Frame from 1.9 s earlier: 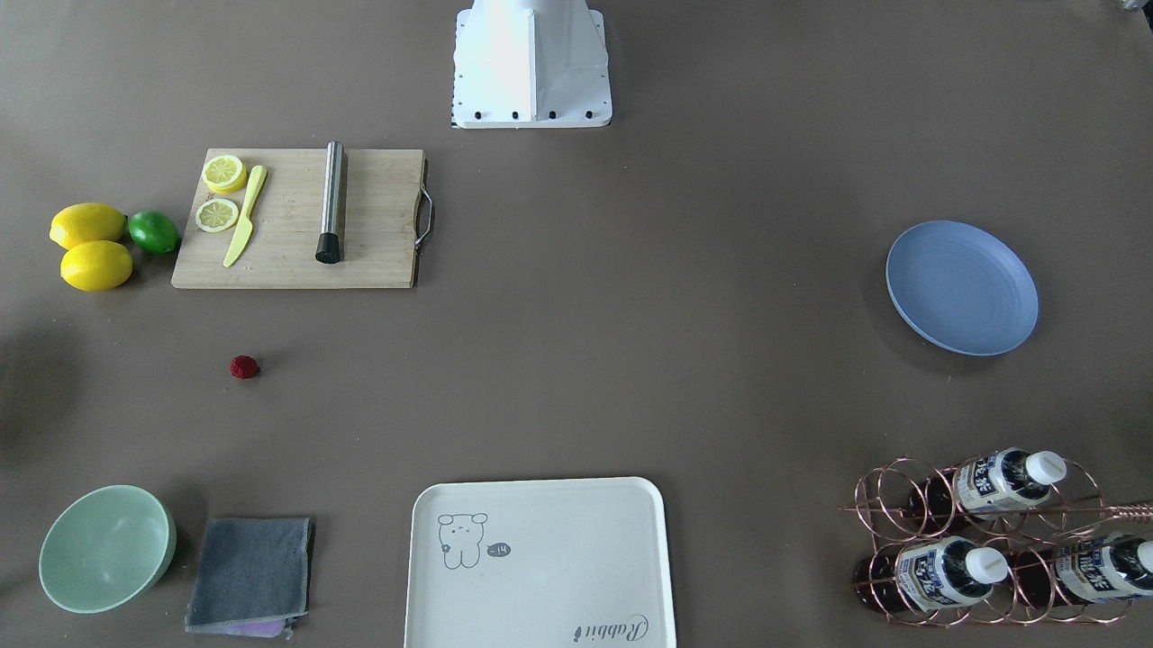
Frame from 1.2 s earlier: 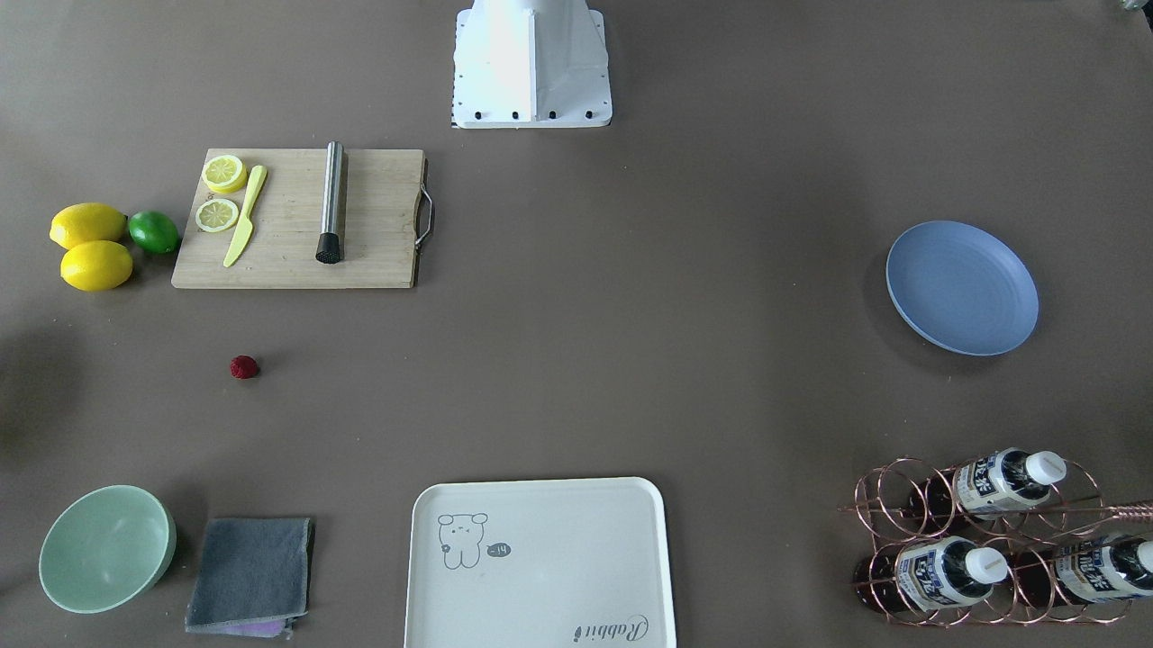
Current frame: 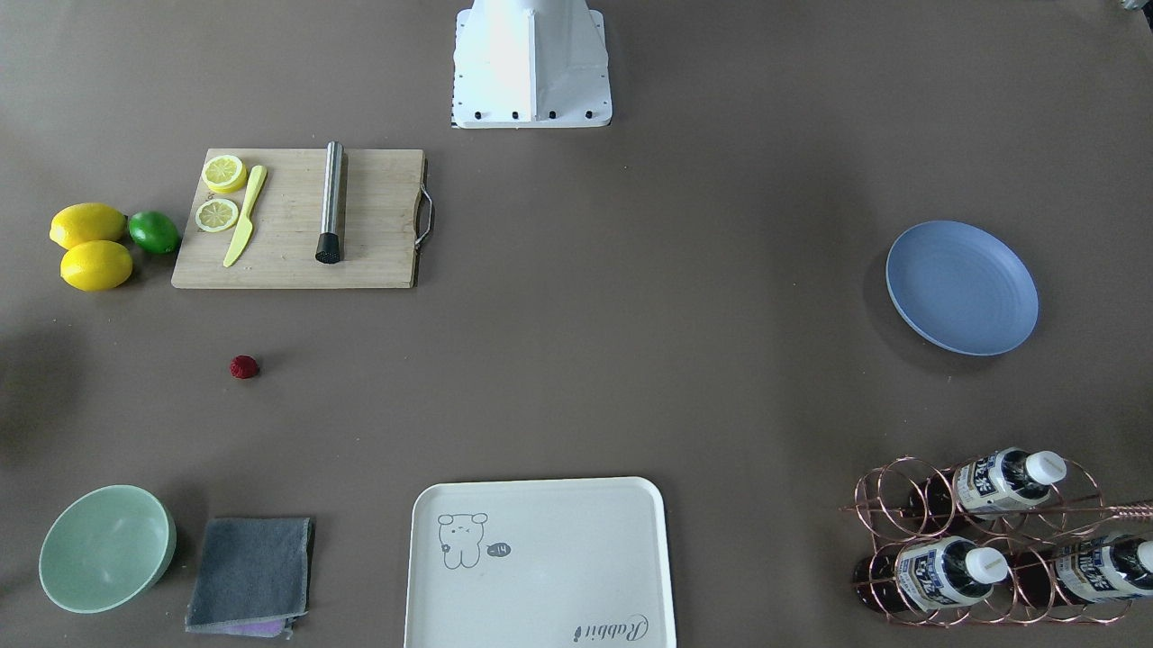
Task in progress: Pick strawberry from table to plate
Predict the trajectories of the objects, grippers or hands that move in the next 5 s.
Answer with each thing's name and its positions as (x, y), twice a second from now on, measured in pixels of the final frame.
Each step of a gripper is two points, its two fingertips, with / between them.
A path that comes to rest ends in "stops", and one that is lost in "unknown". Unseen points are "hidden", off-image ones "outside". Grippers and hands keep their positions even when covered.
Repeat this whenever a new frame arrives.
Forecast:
blue plate: (962, 288) (962, 288) (962, 288) (962, 288) (961, 295) (959, 305) (909, 321) (776, 321) (620, 316) (553, 317) (548, 322)
robot's left gripper: outside outside/(1128, 279) (1136, 290)/(1074, 286) (1081, 309)/(1030, 304) (1053, 311)/(1010, 306) (1028, 312)/(1024, 312) (987, 326)/(985, 326) (847, 323)/(845, 323) (670, 308)/(668, 308) (623, 309)/(620, 309) (641, 313)/(608, 313)
robot's right gripper: outside outside outside outside (0, 345)/outside (1, 346)/outside (15, 348)/outside (37, 347)/outside (53, 347)/outside (83, 352)/(10, 373) (146, 362)/(74, 380)

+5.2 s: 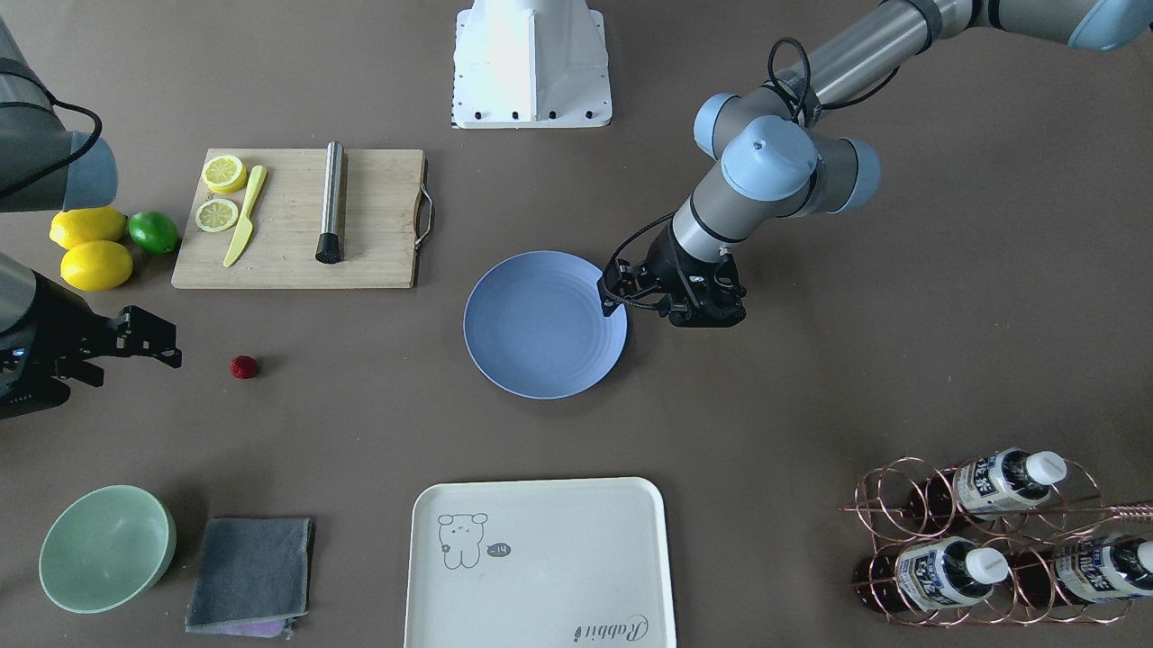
red strawberry: (245, 367) (245, 367) (245, 367) (245, 367) (245, 367) (268, 361) (382, 335) (447, 324) (496, 318) (542, 311) (547, 311)
robot's left gripper: (650, 314)/(607, 313) (670, 318)/(618, 318) (675, 321)/(623, 322) (679, 322)/(628, 324) (683, 322)/(632, 324) (689, 322)/(639, 324) (727, 324)/(678, 324) (839, 341)/(789, 337) (875, 339)/(825, 334) stops
robot's right gripper: (176, 363)/(104, 380) (237, 368)/(168, 385) (257, 369)/(194, 386) (271, 363)/(214, 379) (269, 365)/(233, 376) (277, 365)/(255, 372) (391, 342)/(369, 348) (514, 299)/(492, 303) (549, 299)/(528, 302) (555, 316)/(534, 319) (572, 315)/(525, 321)

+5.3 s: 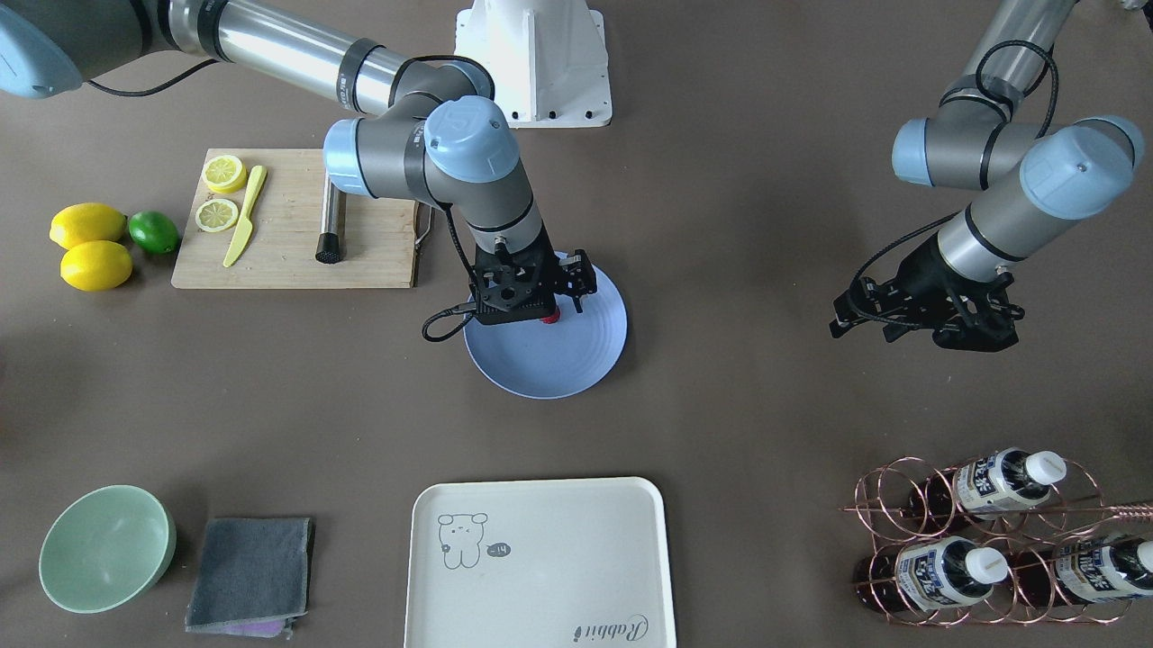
robot's left gripper: (884, 338)/(834, 333) (984, 332)/(931, 328) (1136, 307)/(1072, 300) outside/(1114, 276) outside/(1115, 276) outside/(1129, 275) outside outside stops
robot's right gripper: (576, 313)/(513, 321) (432, 345)/(360, 357) (171, 374)/(91, 394) outside outside stops

